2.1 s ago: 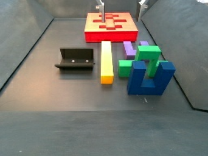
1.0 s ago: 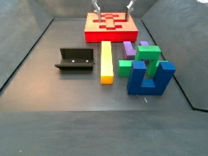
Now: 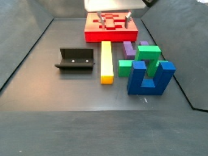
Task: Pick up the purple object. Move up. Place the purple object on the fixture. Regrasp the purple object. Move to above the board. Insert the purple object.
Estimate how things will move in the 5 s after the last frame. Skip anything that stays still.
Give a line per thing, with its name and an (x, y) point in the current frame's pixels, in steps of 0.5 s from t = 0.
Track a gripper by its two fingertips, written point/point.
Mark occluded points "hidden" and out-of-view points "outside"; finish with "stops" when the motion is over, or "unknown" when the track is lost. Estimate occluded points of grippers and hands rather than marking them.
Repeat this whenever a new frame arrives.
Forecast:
gripper: (104, 29)/(125, 28) (110, 33)/(130, 32) (114, 36)/(134, 36) (118, 39)/(138, 38) (120, 40)/(139, 39) (113, 40)/(133, 40) (114, 42)/(134, 42) (113, 44)/(132, 44) (114, 45)/(133, 45) (119, 45)/(128, 45) (119, 44)/(127, 44)

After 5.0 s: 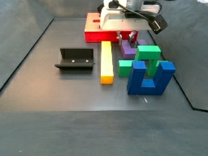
purple U-shaped block: (135, 49) (134, 50) (134, 47) (137, 41) (134, 32) (122, 13) (112, 4) (101, 8) (95, 21) (86, 36) (82, 44)
gripper: (119, 44)/(127, 44) (117, 44)/(126, 44) (117, 43)/(125, 43) (119, 33)/(128, 33) (115, 27)/(125, 27) (104, 9)/(114, 9) outside outside (79, 10)/(90, 11) (72, 24)/(83, 26) (69, 30)/(79, 32)

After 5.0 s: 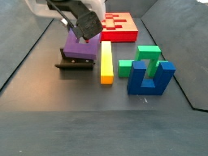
purple U-shaped block: (82, 44) (78, 46) (76, 48) (73, 49) (75, 49) (74, 50) (76, 50) stops
gripper: (69, 30)/(79, 32) (65, 33)/(75, 34) (61, 35)/(72, 36) (58, 37)/(69, 38) (61, 39)/(71, 40) (59, 38)/(69, 39) (60, 40)/(71, 40) (54, 39)/(77, 40) (50, 27)/(75, 30) (46, 24)/(72, 26) (38, 24)/(65, 26)

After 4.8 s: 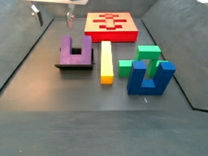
purple U-shaped block: (76, 50) (76, 50) (76, 50) (76, 50) (76, 50) (74, 50) (74, 48) (74, 45) (73, 32) (73, 25) hidden
gripper: (40, 24)/(67, 26) (40, 24)/(66, 27) (45, 29)/(71, 30) (49, 40)/(73, 40) (51, 45)/(75, 45) (58, 45)/(69, 45) (58, 42)/(69, 42) (59, 42)/(70, 42) (62, 44)/(72, 44) (50, 2)/(64, 2) outside

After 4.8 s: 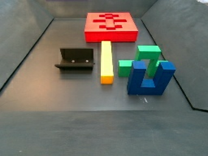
purple U-shaped block: hidden hidden hidden hidden hidden hidden hidden (109, 2) (109, 4) (109, 6) (109, 7)

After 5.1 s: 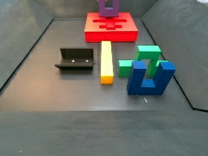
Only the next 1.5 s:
gripper: outside (98, 0)/(105, 1) (98, 1)/(105, 1) (99, 4)/(106, 4)

